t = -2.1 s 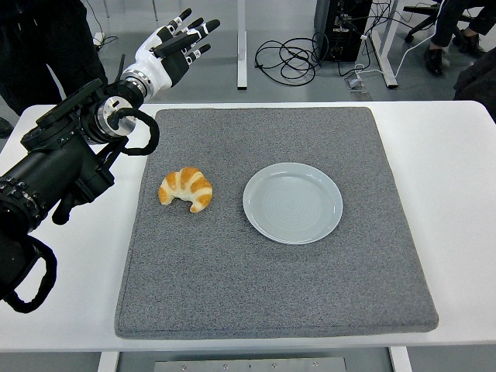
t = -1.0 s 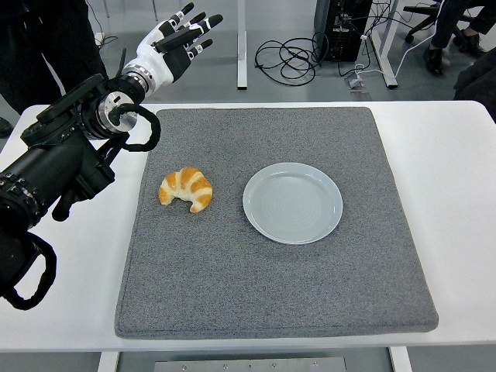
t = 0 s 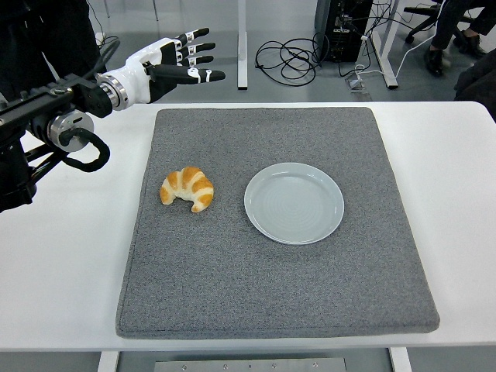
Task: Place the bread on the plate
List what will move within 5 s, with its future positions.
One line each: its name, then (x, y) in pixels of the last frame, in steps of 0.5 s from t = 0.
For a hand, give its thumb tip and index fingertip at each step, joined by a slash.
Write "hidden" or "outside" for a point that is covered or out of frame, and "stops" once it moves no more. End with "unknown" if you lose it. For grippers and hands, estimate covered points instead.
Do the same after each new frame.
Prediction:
croissant: (186, 188) (186, 188) (186, 188) (186, 188) (186, 188) (186, 188) (186, 188) (186, 188) (187, 184) (193, 151) (198, 83)
white and black robot hand: (224, 75)/(208, 30) (198, 131)/(208, 60) (183, 175)/(210, 103) (169, 207)/(207, 143) (171, 204)/(204, 143) (178, 207)/(209, 148) (185, 205)/(214, 147) (189, 204)/(214, 154) (189, 199)/(208, 173) (195, 167)/(215, 141) (200, 100)/(221, 71)

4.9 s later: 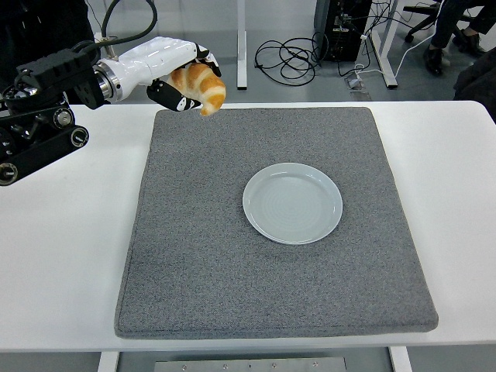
croissant: (197, 87) (200, 69) (225, 72) (290, 97) (336, 139) (326, 153) (303, 171) (289, 185) (280, 186) (289, 190) (285, 198)
white and black robot hand: (199, 104)/(220, 75) (202, 86)/(224, 57) (225, 89)/(249, 60) (288, 113)/(316, 87) (330, 151)/(361, 130) (320, 164)/(349, 144) (297, 181)/(324, 164) (284, 195)/(310, 177) (275, 195)/(301, 179) (284, 199)/(311, 182) (280, 206)/(307, 190)

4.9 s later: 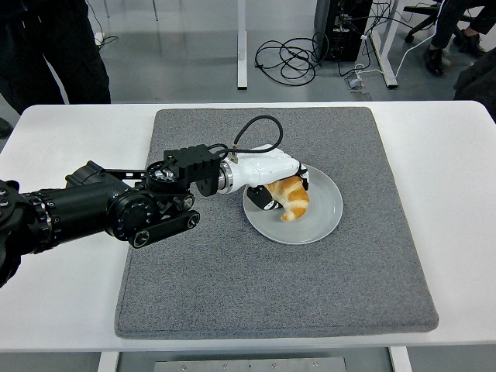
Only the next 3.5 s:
white and black robot hand: (281, 205)/(307, 189) (280, 210)/(306, 192) (283, 214)/(323, 170) (300, 182)/(346, 121) (299, 122)/(325, 56) (268, 45)/(255, 1) (242, 21)/(216, 0) (214, 23)/(181, 0)

